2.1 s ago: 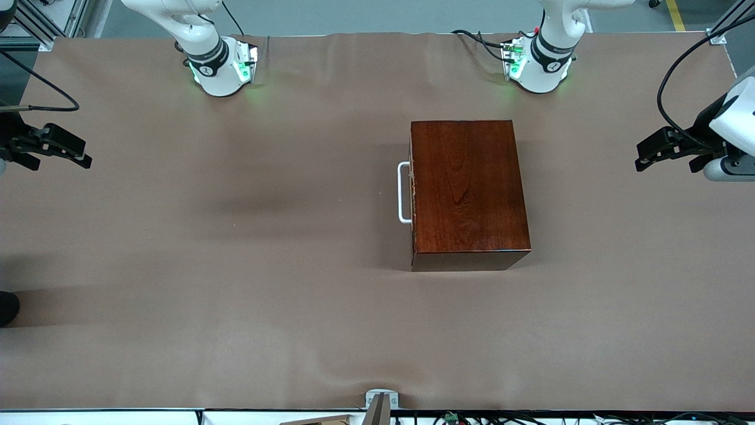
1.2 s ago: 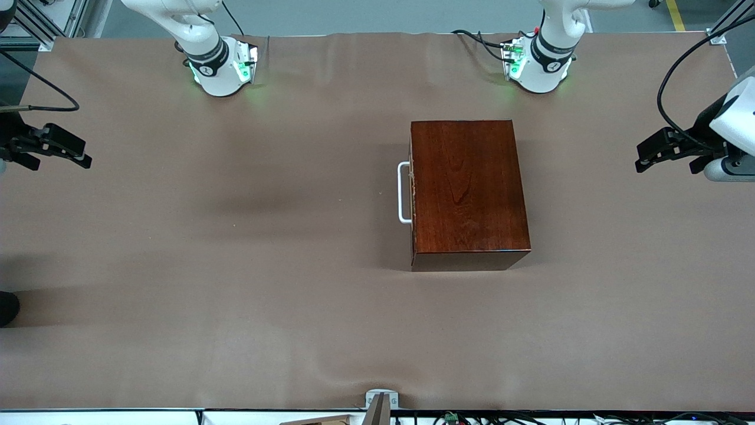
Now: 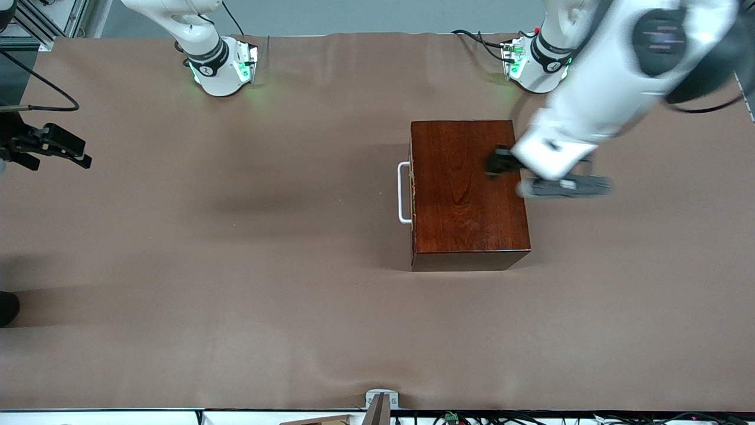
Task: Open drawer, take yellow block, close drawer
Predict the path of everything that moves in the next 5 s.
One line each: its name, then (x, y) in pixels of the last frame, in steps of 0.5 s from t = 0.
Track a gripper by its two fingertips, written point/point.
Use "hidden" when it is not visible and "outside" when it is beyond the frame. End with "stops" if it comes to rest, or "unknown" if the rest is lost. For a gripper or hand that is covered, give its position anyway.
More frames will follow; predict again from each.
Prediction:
wooden drawer with white handle: (461, 195) (461, 195) (461, 195) (461, 195) (461, 195) (461, 195) (459, 195) (457, 195) (450, 195) (442, 195) (440, 195)
robot's left gripper: (487, 177)/(531, 176) (375, 161)/(417, 159) (358, 171)/(394, 165) (358, 184)/(392, 183) (366, 187)/(400, 188) (373, 190)/(406, 189) (368, 194)/(401, 191) (367, 195)/(399, 192) (354, 191)/(387, 189) (348, 191)/(380, 190) (345, 192)/(378, 191)

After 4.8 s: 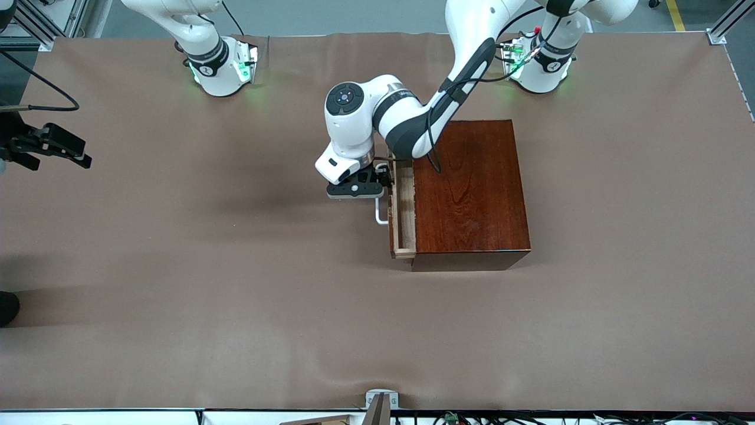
wooden drawer with white handle: (440, 195) (440, 195) (439, 195) (435, 195) (428, 195) (423, 195) (419, 195) stops
robot's left gripper: (345, 192)/(378, 191) (345, 193)/(378, 192) (344, 199)/(377, 199) (343, 201)/(376, 200) (331, 199)/(364, 200) (333, 199)/(366, 199) (330, 199)/(363, 199) (316, 193)/(350, 196) (308, 191)/(343, 193) (364, 180)/(407, 174) (507, 169)/(558, 170)
robot's right gripper: (40, 166)/(88, 164) (40, 166)/(88, 164) (40, 166)/(88, 164) (40, 166)/(88, 164) (40, 166)/(88, 164) (40, 166)/(88, 164) (40, 166)/(88, 164) (40, 166)/(88, 164) (40, 166)/(88, 164) (40, 166)/(89, 164) (81, 186)/(126, 182)

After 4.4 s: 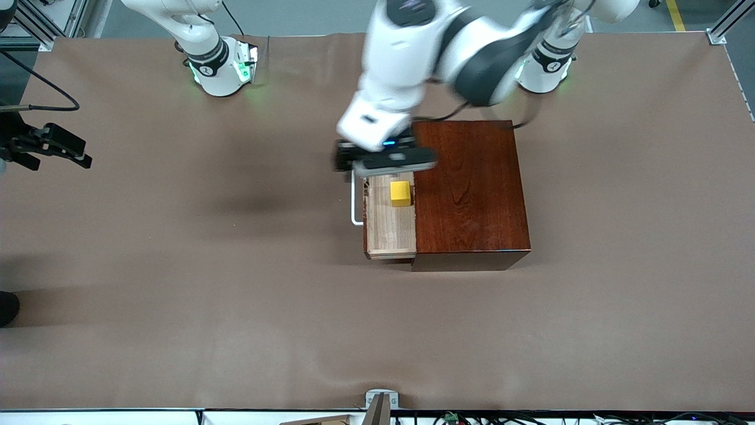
robot's left gripper: (346, 180)/(388, 175) (491, 169)/(541, 169) (587, 179)/(638, 176) (608, 173)/(654, 171) (620, 175)/(669, 175) (619, 175)/(669, 174) (617, 176)/(666, 175) (615, 177)/(664, 176) stops
robot's right gripper: (40, 166)/(88, 164) (74, 182)/(119, 178) (109, 206)/(151, 201) (121, 218)/(163, 211) (134, 225)/(175, 218) (202, 223)/(239, 209) (270, 215)/(297, 186) (321, 219)/(334, 183) (373, 209)/(378, 176) (387, 205)/(390, 173) (392, 208)/(394, 178)

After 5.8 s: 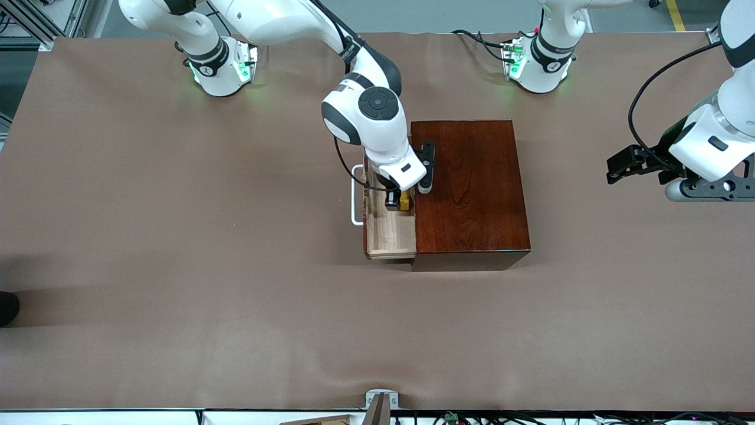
yellow block: (400, 198) (401, 198) (392, 184) (336, 199) (229, 239) (149, 253) (130, 247) (132, 248) (142, 260) (158, 271) (161, 272)
robot's left gripper: (611, 180)/(659, 180) (610, 180)/(659, 180) (610, 181)/(658, 181) (593, 179)/(641, 181) (554, 176)/(602, 179) (467, 155)/(512, 168) (405, 123)/(441, 144) (347, 131)/(368, 162) (335, 170)/(343, 202) (343, 187)/(345, 219) (346, 186)/(345, 218)
robot's right gripper: (396, 208)/(398, 189) (397, 207)/(399, 190) (390, 193)/(392, 174) (330, 208)/(338, 188) (205, 248)/(224, 230) (132, 255)/(155, 242) (117, 244)/(141, 238) (122, 247)/(143, 246) (130, 260)/(149, 262) (149, 269)/(167, 271) (153, 269)/(171, 271)

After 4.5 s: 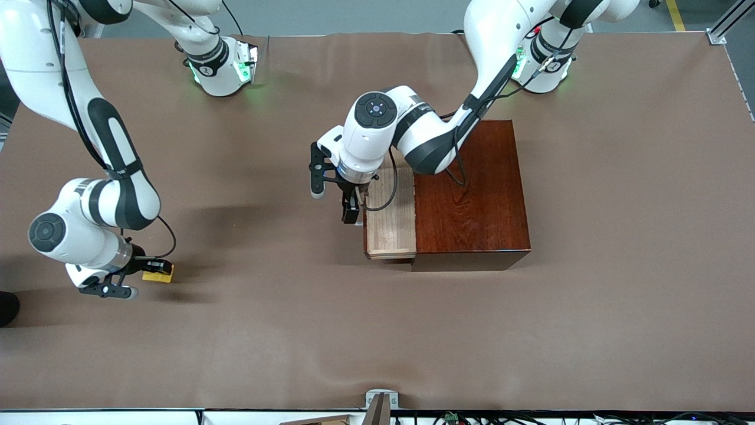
wooden drawer with white handle: (415, 195) (415, 195) (416, 195) (420, 195) (436, 195) (455, 195) (459, 195) stops
robot's left gripper: (343, 187)/(345, 219) (346, 186)/(346, 218) (357, 187)/(358, 219) (362, 184)/(362, 216) (374, 182)/(375, 215) (398, 183)/(400, 216) (407, 180)/(409, 213) (408, 180)/(410, 213) (393, 195)/(406, 228) (456, 195)/(487, 229) (566, 198)/(614, 227)
robot's right gripper: (149, 269)/(167, 271) (153, 269)/(171, 271) (140, 262)/(170, 266) (111, 235)/(146, 239) (77, 198)/(119, 201) (61, 169)/(107, 171) (50, 156)/(96, 159) (49, 156)/(95, 157) (44, 155)/(91, 157) stops

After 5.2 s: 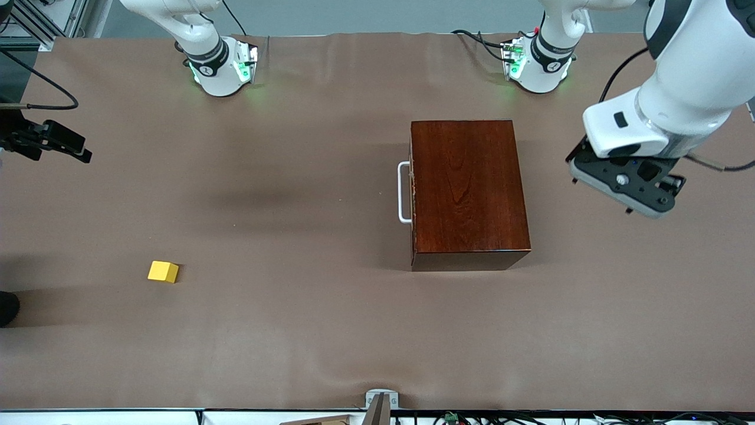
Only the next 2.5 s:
robot's left gripper: (577, 183)/(627, 210) (629, 173)/(683, 194) (626, 183)/(679, 183) (633, 170)/(685, 168) stops

